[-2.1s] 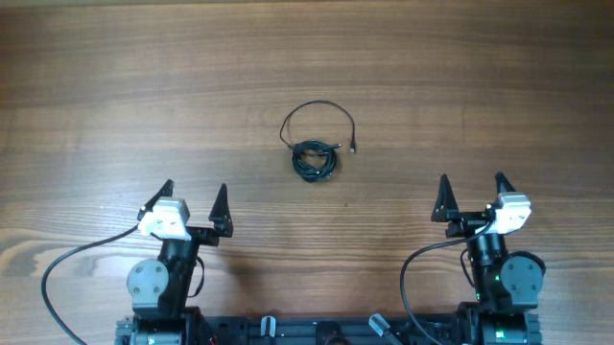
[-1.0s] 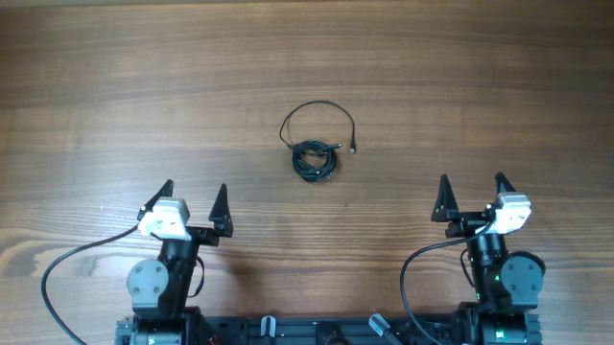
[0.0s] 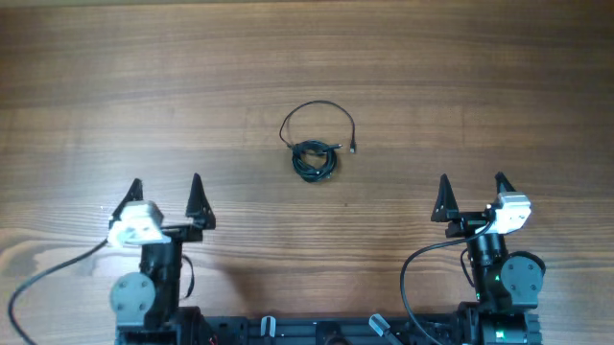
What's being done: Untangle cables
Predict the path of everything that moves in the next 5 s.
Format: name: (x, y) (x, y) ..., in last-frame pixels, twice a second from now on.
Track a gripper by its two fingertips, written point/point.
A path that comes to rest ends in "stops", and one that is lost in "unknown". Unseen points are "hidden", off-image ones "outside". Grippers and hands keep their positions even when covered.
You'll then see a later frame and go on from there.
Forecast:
black USB cable: (316, 146) (316, 146) (316, 146) (306, 146) (291, 158) (286, 165) (291, 165) (297, 164) (302, 165) (298, 159) (282, 126)
long black cable: (314, 160) (314, 160) (314, 160) (303, 159) (288, 173) (284, 183) (282, 180) (278, 174) (275, 171) (274, 165) (269, 127)
thin black cable: (315, 161) (315, 161) (315, 161) (304, 160) (289, 174) (285, 184) (284, 180) (281, 173) (279, 170) (277, 163) (273, 126)
robot's left gripper: (141, 180)/(195, 175) (171, 128)/(214, 115) (250, 143)/(285, 123) (294, 156)/(298, 154) (252, 141)/(294, 160) (304, 208)/(315, 162) (297, 214)/(300, 183) (274, 193)/(279, 185) (252, 189)/(268, 178) (256, 190)/(256, 190) (249, 137)/(249, 137)
robot's right gripper: (444, 176)/(496, 174) (445, 176)/(496, 174) (445, 176)/(496, 174) (445, 176)/(496, 174) (445, 176)/(496, 174) (445, 176)/(496, 174) (445, 176)/(496, 174) (445, 176)/(496, 174) (445, 176)/(496, 174) (445, 176)/(496, 174) (429, 177)/(446, 187)

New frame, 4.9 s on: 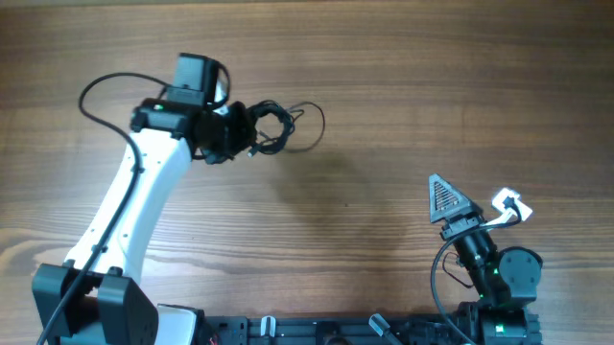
black USB cable: (283, 127) (276, 122) (297, 137) (303, 143) (308, 137) (317, 143) (315, 145) (309, 149) (311, 135) (344, 162) (360, 163)
long black cable: (271, 127) (263, 127) (283, 140) (289, 146) (296, 140) (305, 134) (305, 137) (296, 133) (297, 123) (334, 154) (349, 147)
thin black cable: (274, 127) (267, 124) (287, 138) (293, 144) (298, 137) (309, 133) (309, 136) (300, 133) (303, 127) (336, 160) (349, 155)
robot's left gripper: (254, 139)/(254, 138) (250, 145)/(250, 145) (269, 157)/(269, 157) (276, 163)/(276, 163) (283, 158)/(283, 157) (291, 135)/(291, 135) (290, 137)/(290, 136) (274, 137)/(274, 137) (288, 115)/(288, 115) (329, 157)/(329, 157) (299, 155)/(336, 144)
robot's right gripper: (433, 176)/(445, 184) (371, 165)/(393, 169) (307, 150)/(314, 146) (309, 146)/(315, 142) (318, 136)/(318, 136) (326, 168)/(334, 168) (332, 138)/(349, 139) (341, 117)/(354, 120) (324, 163)/(346, 159) (351, 153)/(360, 139) (362, 140)/(362, 141)

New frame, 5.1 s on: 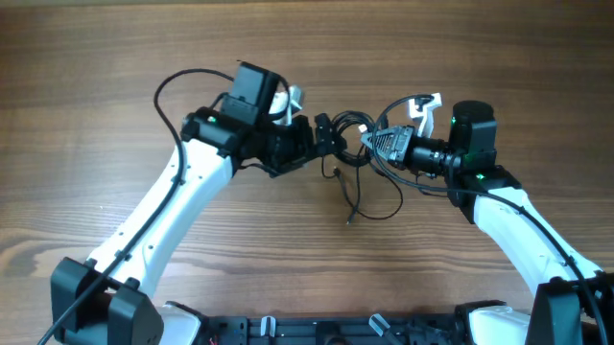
black USB cable: (362, 162) (361, 162) (348, 153) (335, 140) (342, 140) (348, 140) (353, 145) (356, 153) (357, 161) (354, 165) (333, 159)
long black cable: (351, 144) (350, 144) (335, 134) (321, 123) (331, 127) (340, 131) (343, 138) (343, 146) (343, 154) (340, 160) (314, 154)
thin black cable: (350, 151) (349, 151) (336, 141) (324, 130) (331, 135) (339, 140) (343, 145) (344, 151) (345, 158) (342, 164) (316, 157)
robot's left gripper: (305, 161)/(344, 146) (300, 155)/(338, 135) (332, 145)/(332, 145) (306, 125)/(306, 125) (317, 104)/(317, 104) (338, 128)/(339, 128) (350, 143)/(350, 143) (342, 142)/(342, 142) (334, 134)/(344, 154) (320, 134)/(333, 149) (315, 152)/(315, 152)
robot's right gripper: (364, 139)/(365, 139) (358, 146)/(358, 146) (354, 139)/(356, 141) (319, 151)/(329, 144) (330, 163)/(330, 163) (347, 134)/(348, 134) (346, 125)/(351, 126) (362, 153)/(392, 127) (367, 149)/(367, 148) (366, 154)/(366, 152) (362, 147)/(362, 145)

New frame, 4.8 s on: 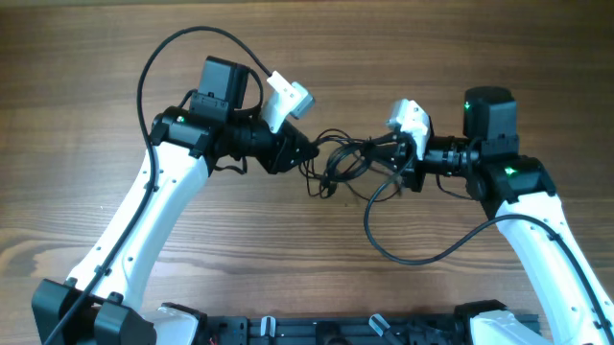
black USB cable: (352, 166) (304, 148) (318, 143) (317, 142) (360, 146) (402, 162) (413, 174) (389, 164) (357, 148) (363, 156) (449, 137)
long black cable: (336, 162) (282, 142) (303, 130) (305, 126) (336, 143) (359, 160) (361, 168) (353, 162) (345, 152) (347, 166) (304, 157)
thin black cable: (338, 166) (284, 143) (305, 132) (312, 128) (350, 147) (377, 163) (379, 171) (366, 164) (351, 148) (356, 164) (335, 149)
robot's left gripper: (307, 143)/(316, 152) (278, 128)/(278, 128) (295, 115)/(295, 115) (300, 117)/(300, 117) (203, 109)/(204, 108) (275, 114)/(300, 119) (275, 115)/(312, 112) (253, 119)/(292, 100) (326, 127)/(345, 105) (387, 142)/(387, 142) (266, 140)/(266, 140)
robot's right gripper: (363, 149)/(364, 148) (367, 139)/(373, 133) (338, 116)/(357, 125) (299, 130)/(300, 130) (399, 113)/(399, 113) (411, 131)/(443, 151) (394, 134)/(415, 136) (358, 108)/(358, 108) (360, 104)/(360, 104) (361, 107)/(361, 106) (560, 94)/(560, 95)

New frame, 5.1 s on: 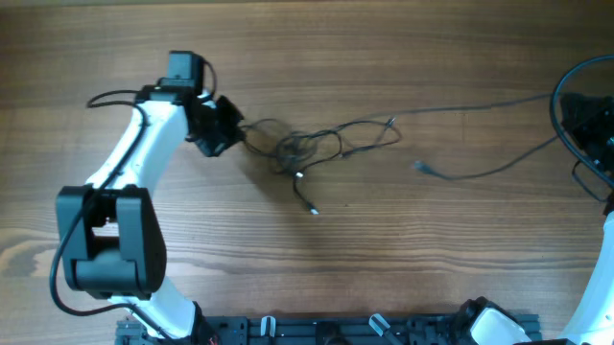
black USB cable: (470, 132) (434, 149) (387, 164) (389, 164) (523, 149) (592, 173) (605, 178) stops
long black cable: (293, 153) (279, 156) (279, 156) (279, 156) (279, 156) (281, 157) (288, 159) (296, 161) (299, 166) (301, 162) (301, 154)
thin black cable: (330, 144) (309, 132) (309, 132) (312, 133) (321, 140) (322, 140) (327, 142) (334, 144) (343, 155) (348, 156) (350, 152)
robot's left gripper: (245, 136)/(245, 136) (228, 137)/(229, 137) (229, 136)/(229, 136) (229, 135)/(229, 135) (229, 137)/(229, 137) (230, 137)/(230, 137) (252, 137)/(253, 136) (254, 132)/(255, 132) (280, 132)/(284, 131) (266, 129)/(286, 112) (280, 136)/(301, 123)
robot's right gripper: (565, 98)/(566, 98) (475, 99)/(478, 100) (383, 111)/(407, 118) (391, 123)/(391, 123) (595, 88)/(596, 89) outside (578, 157)/(596, 198) (467, 104)/(498, 133) (307, 142)/(308, 144) (320, 122)/(320, 122) (332, 123)/(332, 123)

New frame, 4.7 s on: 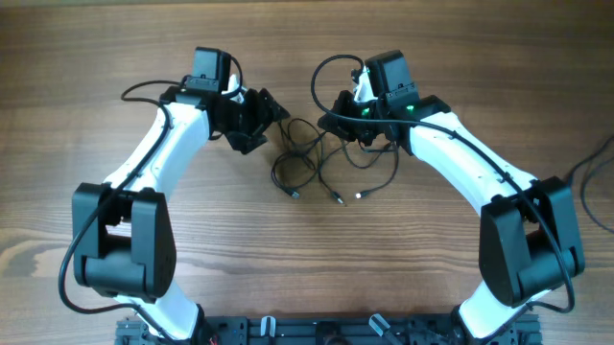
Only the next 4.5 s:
long black cable: (302, 160) (301, 149) (300, 138) (276, 134) (264, 138) (277, 151) (289, 164) (287, 166) (294, 166) (270, 160)
thin black cable: (349, 154) (351, 151) (353, 147) (377, 147) (395, 148) (395, 150) (395, 153) (385, 154) (388, 154) (415, 134)
robot's left gripper: (269, 138)/(289, 116) (295, 145)/(315, 137) (292, 144)/(292, 144) (170, 125)/(170, 124) (215, 118)/(216, 118) (242, 178)/(267, 137) (298, 207)/(307, 169) (312, 188)/(312, 188) (300, 160)/(300, 160) (226, 157)/(226, 157)
robot's right gripper: (320, 122)/(320, 122) (338, 119)/(338, 120) (352, 116)/(352, 116) (549, 82)/(549, 82) (435, 103)/(472, 122) (418, 116)/(453, 136) (418, 122)/(453, 144) (403, 136)/(437, 154) (307, 185)/(329, 175) (448, 99)/(448, 99)

